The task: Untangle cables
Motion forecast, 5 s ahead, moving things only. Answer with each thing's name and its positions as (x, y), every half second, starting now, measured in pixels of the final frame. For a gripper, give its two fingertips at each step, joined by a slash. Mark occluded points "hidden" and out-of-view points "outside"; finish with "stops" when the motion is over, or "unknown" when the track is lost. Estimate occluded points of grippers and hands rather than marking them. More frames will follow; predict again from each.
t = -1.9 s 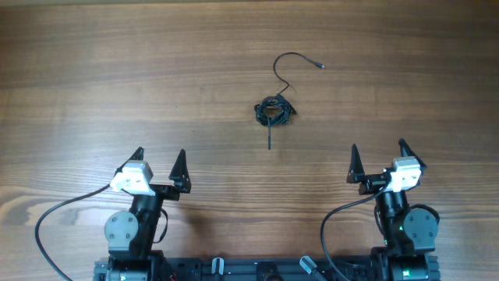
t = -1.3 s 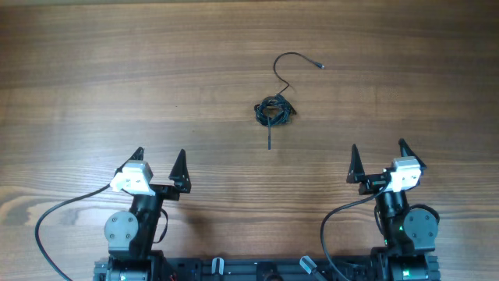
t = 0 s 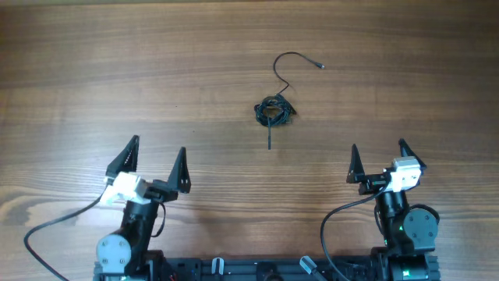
tangled black cable bundle: (276, 108) (276, 108) (276, 108) (276, 108) (276, 108) (276, 108) (276, 108) (276, 106) (272, 108) (258, 131) (243, 155)
robot's left gripper: (137, 136)/(181, 147) (158, 123)/(200, 145) (213, 97)/(237, 121) (263, 104)/(285, 132) (244, 104)/(275, 116) (238, 93)/(271, 94) (236, 110)/(251, 103) (256, 112)/(268, 107) (255, 115)/(255, 115) (240, 146)/(250, 152) (212, 161)/(240, 137)

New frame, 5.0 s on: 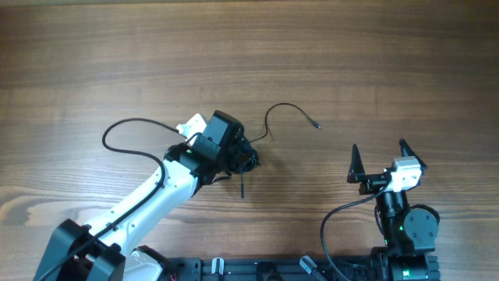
tangled black cable bundle: (243, 155) (244, 155) (247, 157) (243, 157) (232, 155) (232, 155) (233, 156) (234, 158) (232, 158) (229, 151) (232, 145)
robot's left gripper: (212, 161)/(240, 137) (197, 180)/(206, 153) (233, 184)/(243, 157) (225, 163)/(225, 163) (201, 160)/(234, 143) (209, 170)/(225, 152) (212, 174)/(218, 163) (218, 165)/(220, 164) (214, 159)/(222, 153) (211, 144)/(211, 144) (210, 141)/(210, 141)
robot's right gripper: (355, 145)/(399, 140) (355, 145)/(399, 140) (355, 145)/(400, 140) (355, 145)/(400, 140) (355, 145)/(399, 140) (355, 145)/(399, 140) (355, 145)/(399, 140) (355, 145)/(400, 140) (355, 145)/(399, 140) (355, 145)/(399, 140) (347, 147)/(376, 143)

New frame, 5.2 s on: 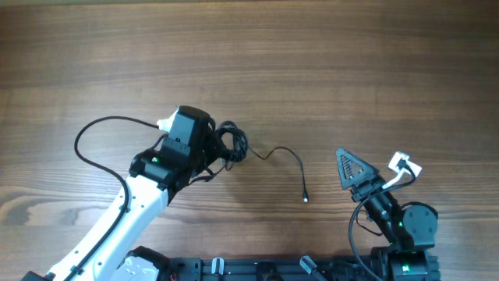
tangled black cable bundle: (235, 146) (241, 150) (238, 155) (239, 152) (243, 146) (260, 144) (252, 142) (252, 147) (248, 150) (242, 151) (243, 155)
robot's left gripper: (217, 144)/(217, 144) (224, 148)/(224, 148) (228, 149)/(228, 149) (236, 145)/(236, 145) (229, 135)/(229, 135) (210, 161)/(225, 145) (231, 143)/(243, 134) (239, 156)/(249, 150) (234, 145)/(234, 145) (214, 159)/(215, 159) (229, 159)/(229, 159)
robot's right gripper: (337, 151)/(344, 153) (310, 149)/(321, 152) (262, 152)/(278, 166) (250, 156)/(255, 162) (259, 157)/(260, 157) (266, 149)/(266, 149) (255, 151)/(256, 150) (253, 159)/(253, 159) (264, 161)/(265, 161) (250, 162)/(264, 159) (242, 164)/(248, 172)

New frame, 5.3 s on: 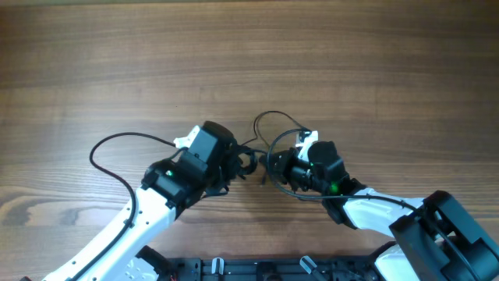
tangled black cable bundle: (244, 158) (256, 151) (258, 154) (257, 151) (258, 151) (258, 150) (253, 150) stops
robot's left gripper: (235, 162)/(236, 162) (238, 151)/(238, 151) (243, 171)/(243, 171) (203, 166)/(216, 151) (238, 168)/(244, 163) (215, 141)/(215, 141) (208, 148)/(210, 145) (220, 156)/(226, 152) (237, 156)/(248, 154) (241, 163)/(249, 161) (252, 166)/(252, 166)
robot's right gripper: (261, 158)/(261, 159) (254, 148)/(259, 156) (254, 160)/(254, 160) (260, 148)/(260, 148) (260, 149)/(261, 149) (265, 149)/(266, 149) (259, 146)/(260, 145) stops

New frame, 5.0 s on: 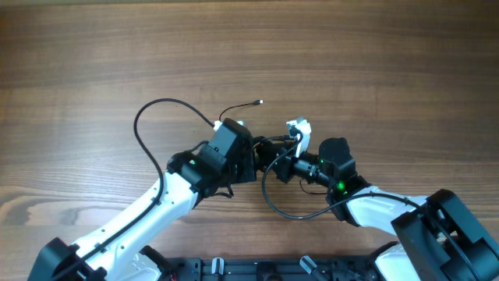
robot's left gripper: (252, 166)/(252, 166) (209, 133)/(209, 133) (207, 151)/(227, 141) (236, 161)/(252, 159) (238, 150)/(250, 149) (242, 167)/(251, 165) (208, 129)/(208, 128) (190, 155)/(209, 139) (229, 162)/(252, 155) (240, 154)/(241, 154) (229, 155)/(229, 156)
robot's right gripper: (258, 149)/(259, 148) (259, 150)/(260, 149) (259, 150)/(260, 149) (259, 149)/(260, 149) (259, 150)/(261, 148) (259, 150)/(261, 149) (258, 151)/(260, 150) (258, 151)/(261, 150) (260, 151)/(260, 151) (261, 148)/(261, 147) (264, 151)/(278, 152)

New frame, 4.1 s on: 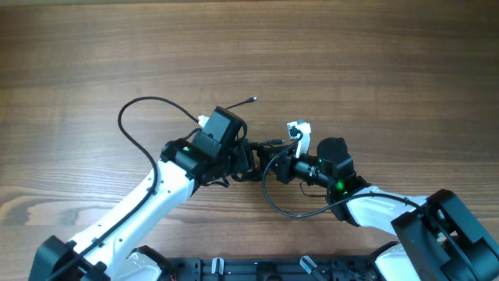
tangled black cable bundle: (247, 158) (246, 157) (245, 155) (247, 155) (247, 152) (257, 146) (255, 150) (231, 149) (226, 153) stops
robot's left gripper: (229, 163)/(252, 156) (240, 155)/(240, 155) (228, 155)/(228, 155) (226, 154)/(227, 154) (239, 160)/(239, 160) (243, 146)/(243, 146) (259, 159)/(259, 159) (224, 143)/(225, 141) (237, 146)/(237, 123) (193, 166)/(206, 141) (199, 165)/(210, 153)
robot's right gripper: (259, 152)/(260, 152) (260, 150)/(261, 149) (264, 150)/(278, 151) (267, 150)/(273, 145) (262, 150)/(262, 150) (258, 158)/(259, 157) (260, 152)/(278, 154) (257, 154)/(274, 155) (262, 155)/(280, 165) stops

